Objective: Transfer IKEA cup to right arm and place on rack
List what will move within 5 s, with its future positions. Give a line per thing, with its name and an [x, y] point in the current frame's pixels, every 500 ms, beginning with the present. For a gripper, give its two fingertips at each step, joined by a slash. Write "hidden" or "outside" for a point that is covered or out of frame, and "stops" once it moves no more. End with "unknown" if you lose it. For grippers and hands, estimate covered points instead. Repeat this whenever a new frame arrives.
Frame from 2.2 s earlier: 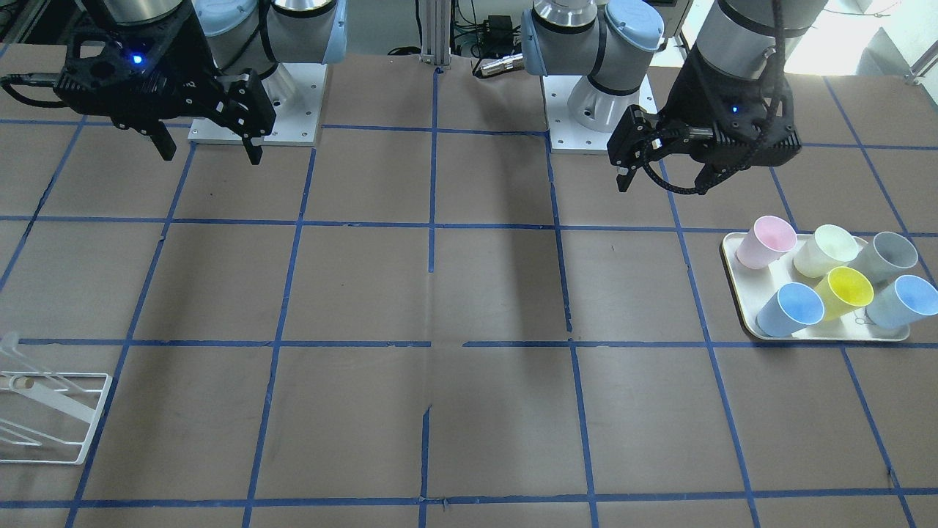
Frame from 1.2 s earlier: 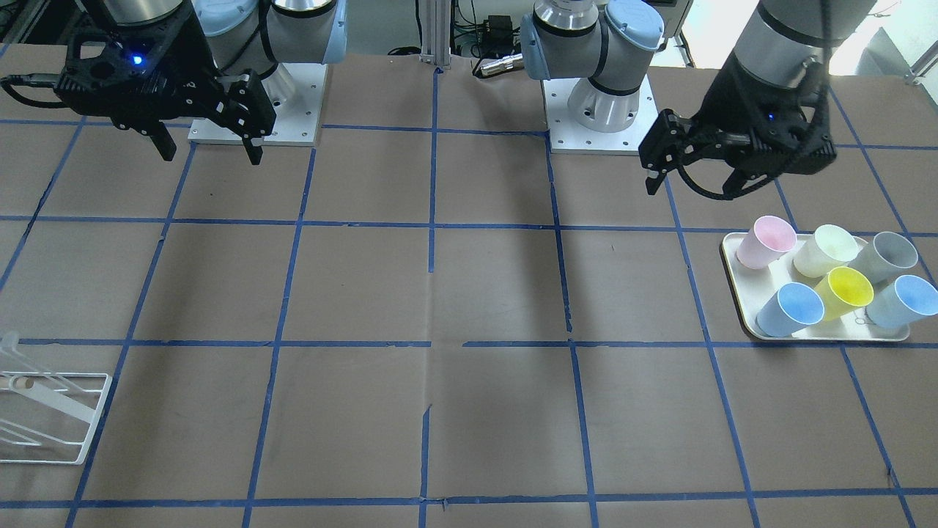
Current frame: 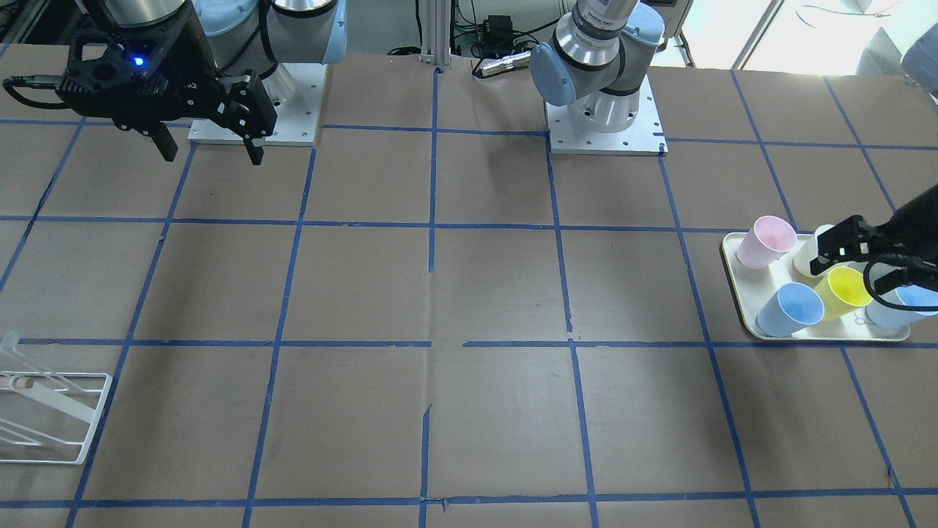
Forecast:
light blue cup: [790, 309] [790, 309] [790, 309] [790, 309] [789, 309] [788, 307] [788, 300] [788, 294] [705, 257] [593, 210] [472, 161]
robot's left gripper: [872, 288]/[812, 270] [892, 321]/[835, 299] [881, 338]/[828, 313] [856, 338]/[807, 312] [843, 338]/[795, 312] [829, 333]/[800, 318] [814, 326]/[812, 325] [817, 314]/[815, 313] [745, 277]/[744, 276] [612, 228]/[611, 227] [467, 191]/[467, 189]
robot's right gripper: [255, 159]/[178, 156] [255, 159]/[178, 156] [255, 159]/[178, 156] [255, 159]/[178, 156] [255, 159]/[178, 156] [255, 159]/[177, 156] [255, 159]/[177, 156] [253, 160]/[176, 157] [248, 157]/[171, 155] [194, 140]/[115, 141] [149, 129]/[79, 136]

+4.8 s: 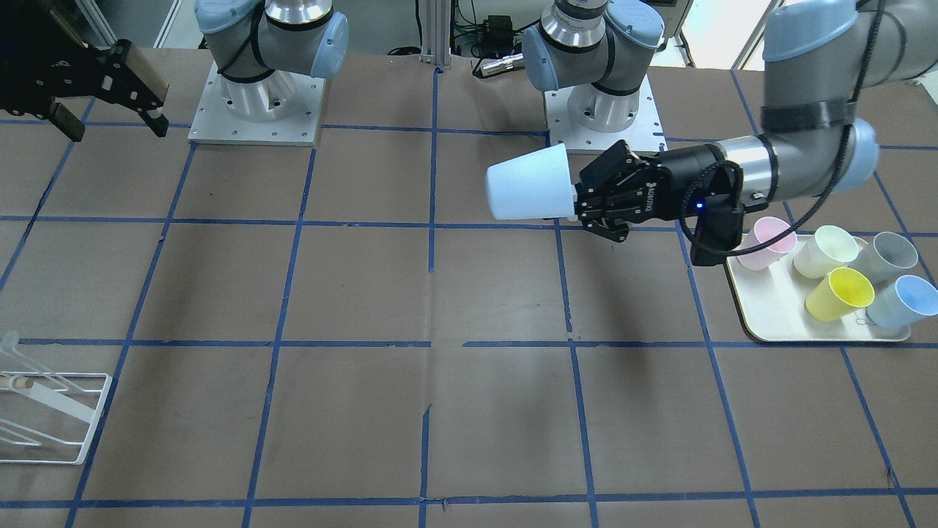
light blue cup: [531, 183] [396, 133] [291, 96] [267, 99] [243, 101] [240, 101] [238, 101] [236, 101] [236, 101] [236, 101] [223, 105]
robot's left gripper: [539, 209]/[539, 207] [370, 159]/[371, 157] [291, 123]/[291, 120] [264, 127]/[265, 125] [251, 131]/[251, 128] [244, 126]/[244, 124] [243, 125]/[243, 123] [243, 128]/[244, 126] [244, 130]/[244, 128] [243, 129]/[243, 127] [242, 140]/[247, 105]
robot's right gripper: [164, 132]/[87, 136] [134, 122]/[78, 134] [76, 95]/[60, 115] [70, 74]/[85, 98] [96, 59]/[118, 88] [167, 63]/[179, 97] [204, 68]/[211, 103] [200, 69]/[209, 104] [201, 74]/[209, 107] [209, 80]/[214, 106] [210, 81]/[214, 105]

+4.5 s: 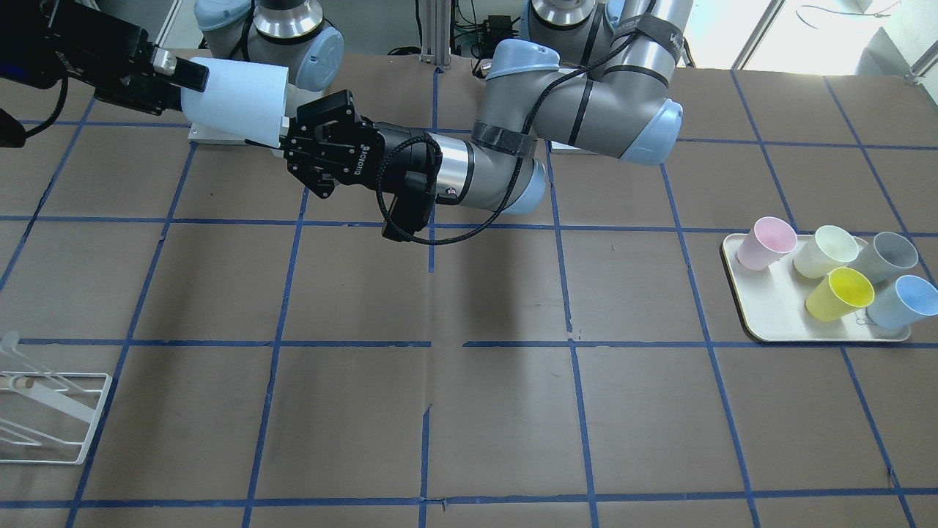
light blue cup: [236, 101] [223, 105] [209, 109] [157, 134] [87, 170] [17, 206] [1, 262] [0, 320] [11, 334] [21, 347] [27, 351]
robot's left gripper: [243, 129]/[243, 127] [242, 139]/[246, 106] [258, 150]/[267, 92] [299, 180]/[304, 125] [387, 224]/[385, 173] [480, 249]/[465, 207] [598, 276]/[555, 245] [671, 257]/[607, 243] [690, 229]/[615, 223] [694, 222]/[619, 216] [706, 221]/[632, 216]
robot's right gripper: [209, 80]/[213, 106] [210, 81]/[214, 105] [195, 86]/[199, 110] [135, 96]/[135, 118] [47, 136]/[21, 150] outside outside outside [1, 322]/outside [18, 335]/outside [23, 339]/outside

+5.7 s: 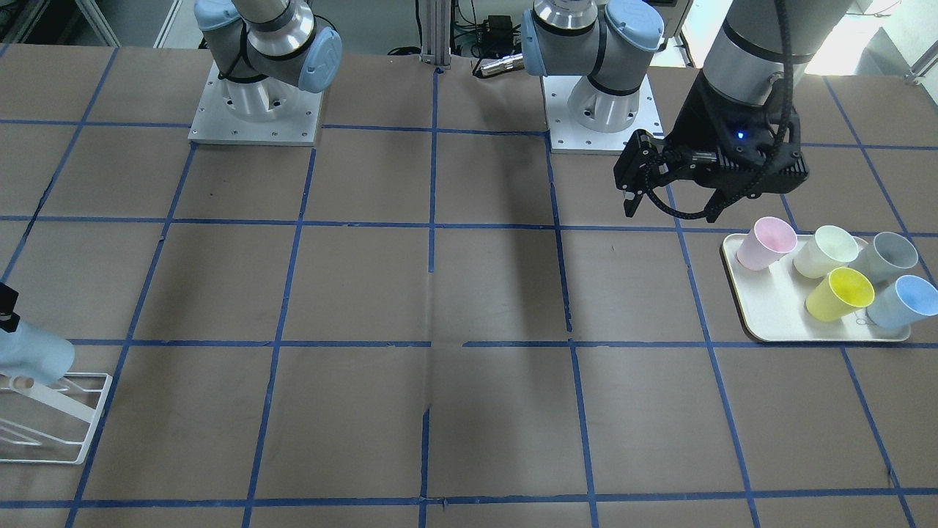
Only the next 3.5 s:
robot's right gripper: [16, 324]/outside outside outside [7, 126]/outside [101, 137]/[14, 138] [216, 157]/[131, 156] [258, 161]/[176, 159] [264, 166]/[181, 165]

